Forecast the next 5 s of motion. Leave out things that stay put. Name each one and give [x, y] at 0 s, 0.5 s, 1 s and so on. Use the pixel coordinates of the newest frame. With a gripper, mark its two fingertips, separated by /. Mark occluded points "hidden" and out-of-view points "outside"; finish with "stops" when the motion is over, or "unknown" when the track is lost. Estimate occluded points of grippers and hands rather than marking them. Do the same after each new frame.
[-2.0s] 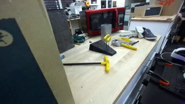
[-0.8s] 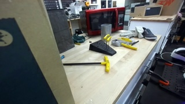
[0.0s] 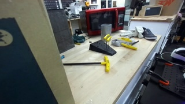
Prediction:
yellow T-handle hex key: [124, 40] [124, 40] [124, 40] [124, 40] [124, 40] [124, 40] [124, 40] [124, 33] [124, 25] [120, 15] [110, 12]
gripper: [136, 16]/[132, 16] [131, 24]/[126, 25] [130, 25]/[126, 25] [129, 26]/[125, 27] [129, 32]/[124, 33] [127, 37]/[123, 38] [125, 38]/[123, 39] [124, 37]/[124, 37] [124, 23]/[123, 23] [118, 10]/[117, 8] [108, 7]/[107, 6]

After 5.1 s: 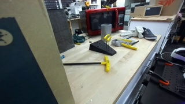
yellow T-handle hex key: [108, 12] [104, 16] [104, 22] [103, 27] stops
gripper: [106, 8]/[104, 6] [101, 12]/[99, 10] [101, 18]/[100, 16] [101, 22]/[100, 20] [107, 14]/[104, 9] outside [126, 0]/outside [123, 4]/outside [112, 13]/[106, 10] [105, 16]/[100, 16] [104, 18]/[99, 20]

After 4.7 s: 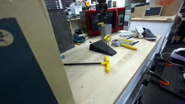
yellow T-handle hex key: [103, 28] [103, 28] [103, 28] [103, 28] [103, 28] [103, 28] [103, 28] [104, 28] [103, 26] [100, 22] [97, 19]
gripper: [105, 17]/[100, 18] [102, 19]/[97, 23] [100, 22]/[95, 26] [100, 21]/[96, 26] [100, 21]/[95, 26] [102, 20]/[98, 27] [103, 21]/[100, 28] [103, 23]/[101, 27] [102, 25]/[101, 27] [101, 23]/[100, 24] [96, 16]/[95, 18]

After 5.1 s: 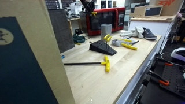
yellow T-handle hex key: [97, 18] [82, 23] [78, 31] [83, 31] [89, 30] [90, 30] [90, 28] [92, 30] [97, 32] [103, 34] [106, 36]
gripper: [93, 16]/[93, 17] [79, 20]/[78, 21] [75, 29]/[74, 30] [80, 26]/[79, 26] [89, 27]/[87, 27] [90, 27]/[88, 27] [89, 25]/[87, 25] [92, 27]/[90, 26] [96, 28]/[95, 28] [103, 31]/[101, 30] [107, 34]/[105, 33]

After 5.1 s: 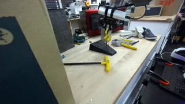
yellow T-handle hex key: [106, 37] [106, 37] [106, 37] [104, 38] [103, 39] [101, 38] [102, 38] [104, 39] stops
gripper: [107, 34]/[105, 33] [107, 34]/[105, 33] [107, 34]/[105, 33] [105, 35]/[103, 35] [104, 36]/[102, 35] [102, 36]/[101, 35] [103, 36]/[101, 35] [105, 37]/[103, 36] [106, 36]/[105, 36] [106, 35]/[104, 35] [105, 36]/[103, 35]

